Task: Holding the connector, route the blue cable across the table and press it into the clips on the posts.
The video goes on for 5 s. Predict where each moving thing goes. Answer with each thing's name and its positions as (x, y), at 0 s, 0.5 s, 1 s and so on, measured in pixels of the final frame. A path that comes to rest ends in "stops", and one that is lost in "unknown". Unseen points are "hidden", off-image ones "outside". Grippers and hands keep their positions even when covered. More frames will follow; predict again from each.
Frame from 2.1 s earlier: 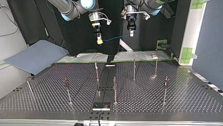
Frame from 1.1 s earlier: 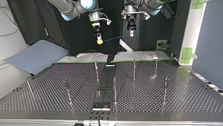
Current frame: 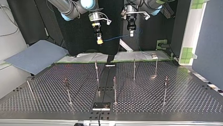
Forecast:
blue cable with yellow connector: (132, 35) (132, 35) (132, 35) (133, 34) (135, 34) (136, 35) (139, 41) (143, 46) (147, 50) (151, 55) (154, 60)
robot's left gripper: (131, 36) (131, 36) (131, 36) (137, 34) (137, 34) (139, 35) (146, 43) (154, 49) (157, 52) (164, 58) (176, 68)
robot's right gripper: (100, 42) (100, 42) (100, 42) (102, 40) (101, 36) (104, 40) (108, 46) (111, 55) (121, 57) (126, 63) (129, 70)

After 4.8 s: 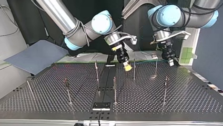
blue cable with yellow connector: (153, 59) (155, 62) (155, 63) (156, 65) (156, 65) (155, 65) (154, 65) stops
robot's left gripper: (172, 65) (176, 74) (178, 79) (181, 84) (182, 91) (183, 91) (181, 86) (175, 77) (174, 71) (161, 69) (159, 75)
robot's right gripper: (128, 66) (130, 74) (131, 77) (132, 80) (129, 84) (128, 84) (128, 83) (129, 83) (128, 82) (126, 82) (126, 82)

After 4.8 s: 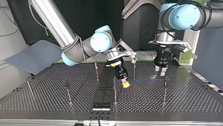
robot's left gripper: (160, 73) (157, 81) (156, 89) (156, 90) (158, 90) (158, 85) (155, 73) (151, 65) (146, 62) (144, 58) (143, 58)
robot's right gripper: (126, 82) (126, 83) (126, 83) (125, 83) (126, 83) (127, 82) (128, 76) (126, 71) (123, 66) (122, 62) (120, 60)

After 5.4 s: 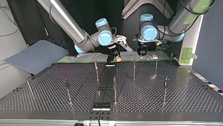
blue cable with yellow connector: (152, 61) (152, 61) (151, 62) (151, 63) (151, 63) (151, 63) (150, 62) (148, 61) stops
robot's left gripper: (142, 58) (143, 60) (143, 64) (145, 72) (145, 71) (143, 66) (137, 58) (130, 56) (126, 61) (125, 65) (122, 68)
robot's right gripper: (118, 57) (116, 60) (114, 64) (110, 67) (109, 69) (110, 68) (110, 67) (108, 68) (106, 69) stops

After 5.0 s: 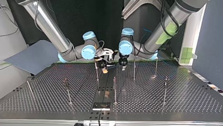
blue cable with yellow connector: (148, 63) (148, 63) (148, 63) (147, 63) (144, 65) (141, 66) (138, 66) (137, 68) (135, 70) stops
robot's left gripper: (122, 68) (122, 67) (123, 68) (124, 67) (125, 71) (128, 75) (129, 79) (127, 83) (127, 87) (129, 92) (128, 87)
robot's right gripper: (106, 69) (106, 69) (106, 69) (106, 70) (102, 75) (98, 76) (96, 76) (92, 80) (90, 83) (86, 84) (86, 84)

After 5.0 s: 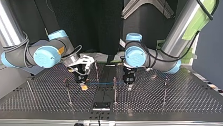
blue cable with yellow connector: (134, 70) (133, 68) (132, 67) (132, 67) stops
robot's left gripper: (128, 87) (125, 79) (122, 73) (105, 70) (97, 71) (99, 80) (100, 85) (99, 85) (99, 84) (101, 78) (103, 72)
robot's right gripper: (86, 84) (83, 85) (81, 86) (78, 85) (78, 85) (78, 85) (78, 85) (78, 85) (78, 85) (81, 80) (82, 72)

